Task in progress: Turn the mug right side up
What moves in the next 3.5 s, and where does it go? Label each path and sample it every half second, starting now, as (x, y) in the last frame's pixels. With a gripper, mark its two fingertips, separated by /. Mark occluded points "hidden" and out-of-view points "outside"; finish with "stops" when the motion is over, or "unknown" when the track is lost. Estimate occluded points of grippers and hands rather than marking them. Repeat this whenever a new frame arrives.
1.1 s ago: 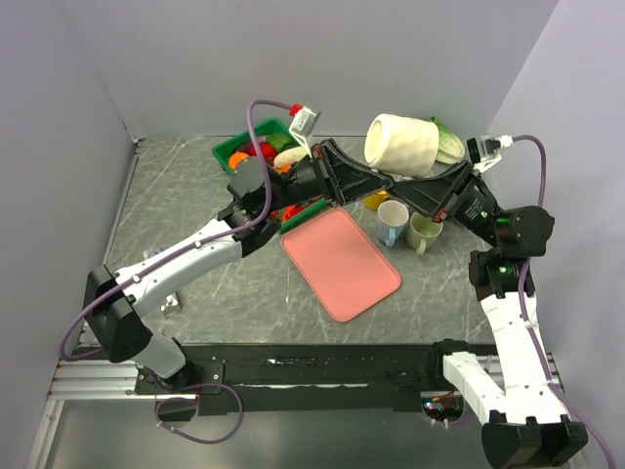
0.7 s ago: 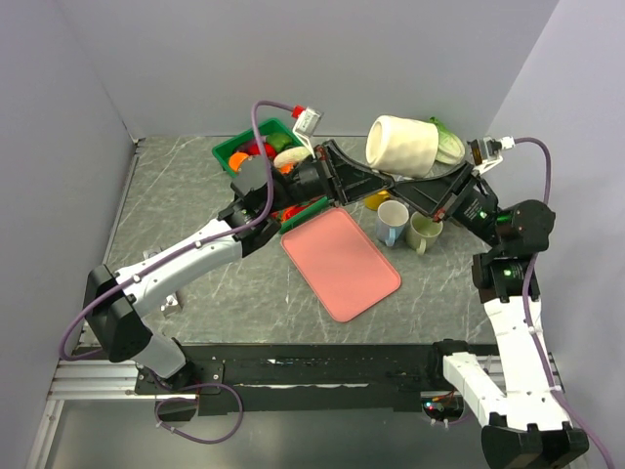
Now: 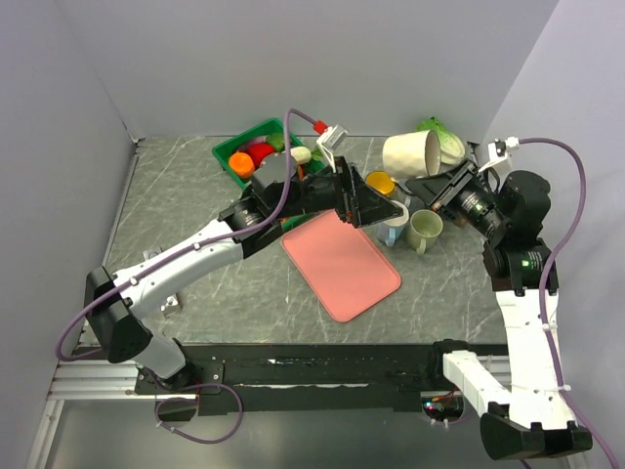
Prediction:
cream mug: (411, 156) (439, 183) (464, 225) (464, 235) (464, 239) (464, 242) hidden (463, 244)
robot's left gripper: (387, 199)/(401, 208) (353, 202)/(376, 204) (327, 208)/(352, 210) (306, 212)/(333, 216) (303, 211)/(329, 217) (304, 212)/(329, 218) (299, 214)/(326, 219) (277, 203)/(308, 205)
robot's right gripper: (408, 181)/(410, 183) (453, 189)/(458, 192) (471, 247)/(475, 249) (461, 243)/(465, 245) (462, 248)/(466, 250) (458, 254)/(468, 258) (456, 246)/(484, 264) (456, 223)/(484, 246)

